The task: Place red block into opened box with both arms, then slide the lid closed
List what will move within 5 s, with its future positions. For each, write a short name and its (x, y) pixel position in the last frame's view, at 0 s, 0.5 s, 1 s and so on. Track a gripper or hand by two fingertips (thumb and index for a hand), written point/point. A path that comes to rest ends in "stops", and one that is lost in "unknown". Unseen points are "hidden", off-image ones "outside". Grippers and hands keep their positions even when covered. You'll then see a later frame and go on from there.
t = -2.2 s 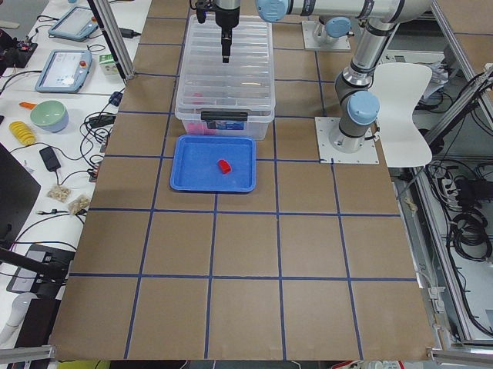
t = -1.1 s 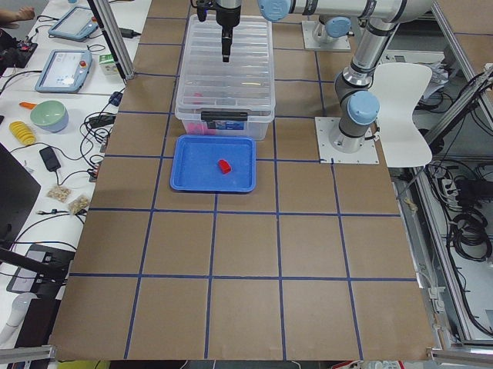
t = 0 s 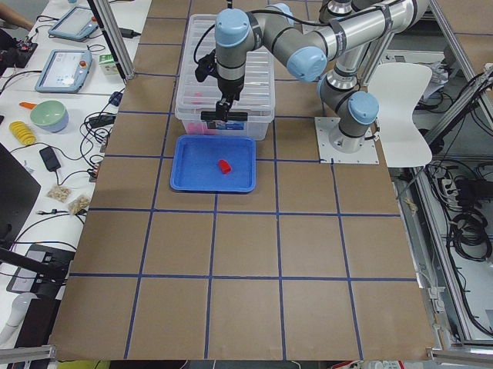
red block: (224, 166) (224, 166) (224, 166) (224, 166) (224, 166) (225, 166) (226, 166) (221, 165) (218, 158) (217, 140) (219, 118)
clear ribbed plastic lid: (226, 61) (226, 61) (226, 61) (226, 61) (226, 61) (226, 60) (226, 60) (227, 57) (227, 51) (227, 45) (228, 40)
human hand: (28, 28)/(34, 27) (16, 43)/(24, 41) stops
robot's left gripper: (225, 120)/(236, 101) (218, 151)/(231, 134) (219, 168)/(232, 152) (221, 171)/(234, 155) (222, 173)/(235, 158) (222, 173)/(233, 160) (225, 169)/(229, 164) (219, 170)/(225, 164) (212, 163)/(217, 157) (213, 144)/(217, 138) (211, 111)/(215, 105)
robot's right gripper: (232, 10)/outside (229, 14)/(232, 4) (230, 17)/(232, 7) (230, 19)/(232, 9) (230, 20)/(232, 11) (230, 21)/(232, 12) (230, 21)/(231, 11) (230, 19)/(231, 9) (229, 14)/(230, 4) (230, 9)/(230, 0) (230, 7)/outside

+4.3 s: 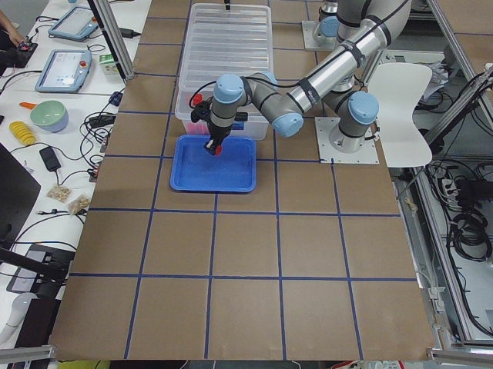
red block: (216, 149) (218, 127) (220, 104) (223, 95) (228, 98) (233, 101) (233, 104) (233, 106) hidden hidden hidden
clear ribbed plastic lid: (227, 47) (228, 42) (228, 37) (228, 34) stops
robot's left gripper: (213, 153)/(217, 147) (210, 123)/(214, 117) (215, 100)/(218, 95) (227, 103)/(229, 97) (232, 105)/(234, 98) (234, 108)/(236, 102) (234, 111)/(236, 105) (233, 113)/(235, 105) (231, 114)/(235, 101) (222, 104)/(227, 88) (223, 81)/(228, 65)
robot's right gripper: (230, 11)/(230, 1) (230, 8)/outside (230, 5)/outside (231, 3)/outside (231, 1)/outside (231, 0)/outside outside outside outside outside outside

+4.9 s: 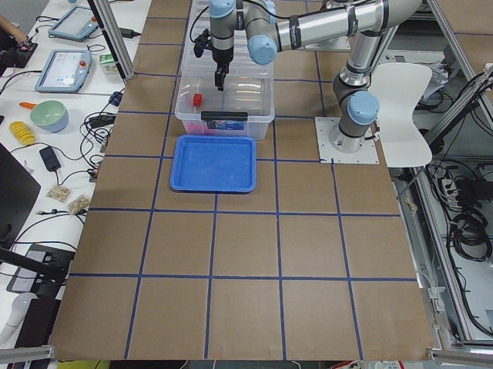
clear ribbed plastic lid: (228, 32) (228, 32) (228, 32) (228, 32) (228, 32) (228, 32) (228, 32) (228, 32) (228, 34) (228, 40) (228, 46)
robot's left gripper: (222, 89)/(227, 72) (227, 66)/(231, 50) (226, 56)/(229, 40) stops
robot's right gripper: outside outside outside outside outside outside outside outside outside (233, 3)/outside (232, 9)/(234, 1)

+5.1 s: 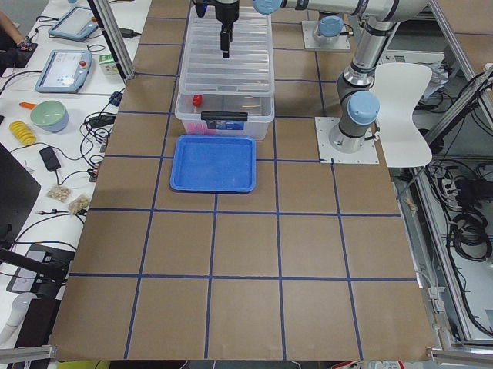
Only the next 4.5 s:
clear ribbed plastic lid: (228, 48) (228, 52) (227, 57) (227, 61) stops
robot's right gripper: (232, 11)/(234, 3) (230, 16)/(233, 7) (230, 18)/(233, 9) (230, 19)/(233, 10) (230, 20)/(233, 11) (226, 13)/(229, 4) outside outside stops

